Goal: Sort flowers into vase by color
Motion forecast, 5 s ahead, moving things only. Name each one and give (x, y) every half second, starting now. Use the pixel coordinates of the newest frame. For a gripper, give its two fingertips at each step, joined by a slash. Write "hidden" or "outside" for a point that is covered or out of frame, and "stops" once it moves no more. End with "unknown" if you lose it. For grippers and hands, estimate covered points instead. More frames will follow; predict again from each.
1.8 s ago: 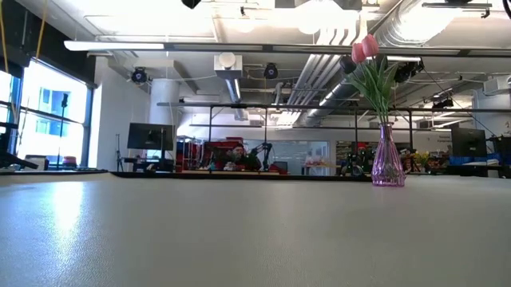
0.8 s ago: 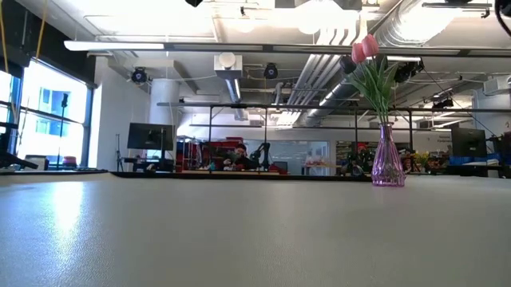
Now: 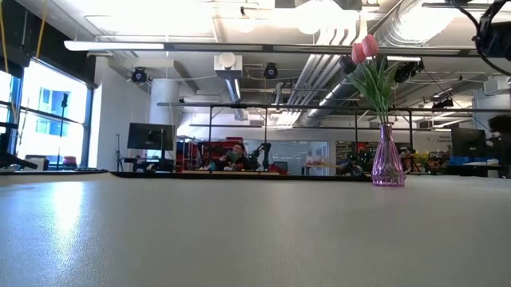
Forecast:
robot's left gripper: outside outside outside (262, 12)/(263, 10) (259, 11)/(259, 11) (276, 5)/(276, 5) outside (240, 1)/(240, 1) (232, 32)/(232, 32) (230, 51)/(230, 51) (183, 40)/(183, 40)
robot's right gripper: outside outside outside (350, 2)/(350, 2) (378, 4)/(378, 4) (367, 45)/(367, 45) (391, 9)/(391, 9) (396, 9)/(396, 9) outside (398, 16)/(398, 16) (409, 4)/(409, 4)

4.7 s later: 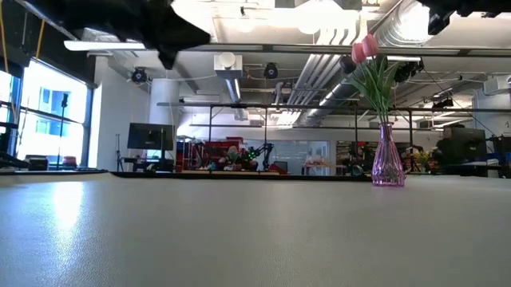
robot's left gripper: (214, 43)/(214, 43) (176, 44)/(176, 44) (160, 42)/(160, 42) (154, 63)/(154, 63) (144, 64)/(144, 64) (139, 76)/(139, 76) (139, 62)/(139, 62) (140, 71)/(140, 71) (141, 85)/(141, 85) (143, 73)/(143, 73) (140, 68)/(140, 68)
robot's right gripper: (406, 1)/(406, 1) (405, 9)/(405, 9) (422, 10)/(422, 10) (403, 33)/(403, 33) (406, 28)/(406, 28) (406, 29)/(406, 29) (406, 26)/(406, 26) (401, 43)/(401, 43) (394, 62)/(394, 62) (392, 68)/(392, 68) (393, 67)/(393, 67)

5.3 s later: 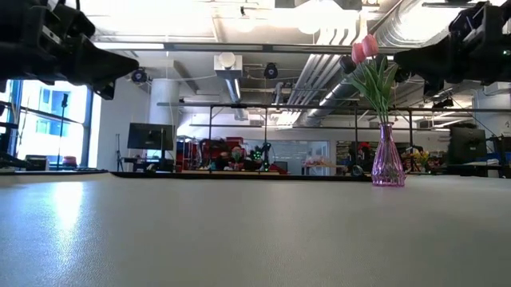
robot's left gripper: (138, 67)/(138, 67) (135, 62)/(135, 62) (131, 67)/(131, 67) (131, 67)/(131, 67) (121, 46)/(121, 46) (119, 45)/(119, 45) (118, 44)/(118, 44) (121, 48)/(121, 48) stops
robot's right gripper: (395, 69)/(395, 69) (397, 76)/(397, 76) (397, 91)/(397, 91) (398, 91)/(398, 91) (404, 85)/(404, 85) stops

